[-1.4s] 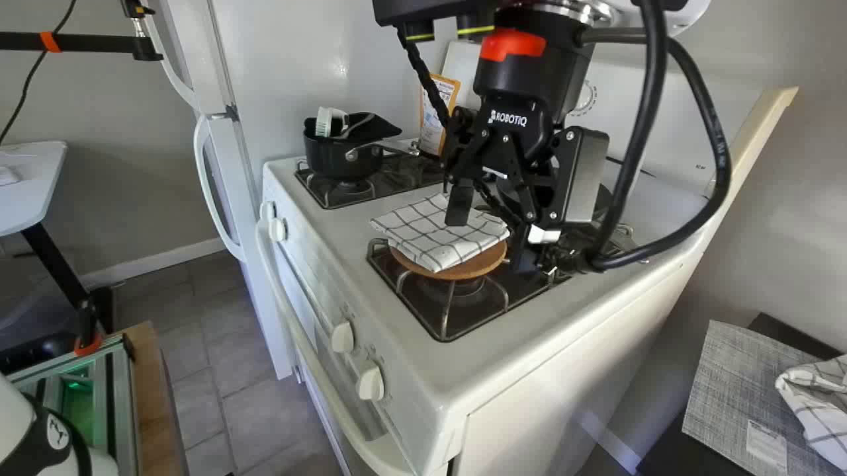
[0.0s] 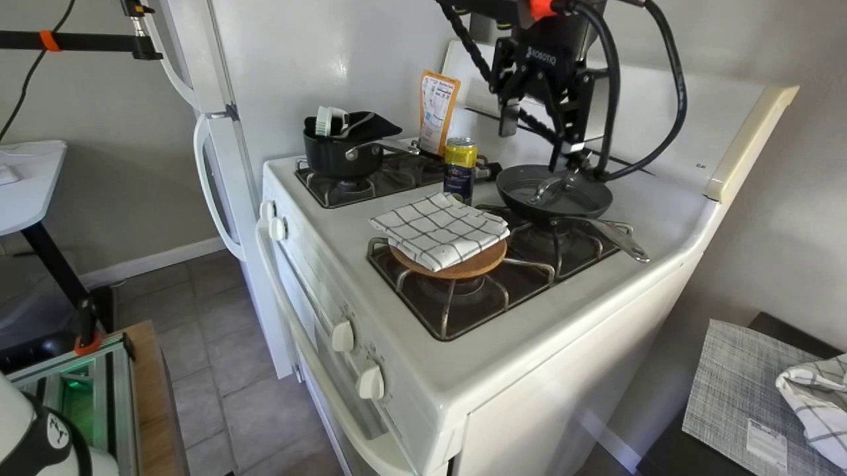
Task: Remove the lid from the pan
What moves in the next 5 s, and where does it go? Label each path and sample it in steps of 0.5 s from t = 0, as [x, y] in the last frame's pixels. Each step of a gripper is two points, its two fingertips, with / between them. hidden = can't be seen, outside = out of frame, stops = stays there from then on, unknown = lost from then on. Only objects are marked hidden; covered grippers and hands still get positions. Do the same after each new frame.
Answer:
glass lid with metal handle: [555, 192] [555, 192] [555, 192] [555, 192] [555, 192] [555, 192] [555, 192] [553, 191] [552, 190] [560, 165] [549, 153]
gripper: [555, 175]/[507, 143] [583, 131]/[536, 110] [580, 136]/[537, 115] [562, 175]/[525, 155] [548, 190]/[520, 173] [553, 192]/[529, 177] [551, 195]/[530, 184] [547, 194]/[536, 189] [546, 194]/[538, 190] [564, 160]/[555, 157] [565, 132]/[556, 129]

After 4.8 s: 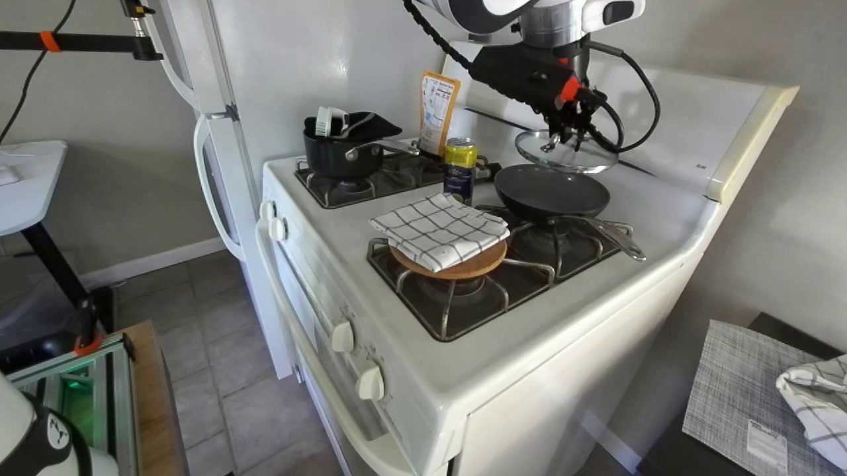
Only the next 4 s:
glass lid with metal handle: [565, 149] [525, 158] [484, 167] [445, 177] [433, 201] [439, 215] [442, 231] stops
gripper: [565, 140]/[556, 137] [557, 127]/[548, 124] [495, 132]/[487, 129] [436, 162]/[431, 157] [424, 186]/[420, 182] [431, 200]/[427, 195] [437, 217]/[430, 209] [449, 203]/[434, 184] [462, 138]/[426, 107]

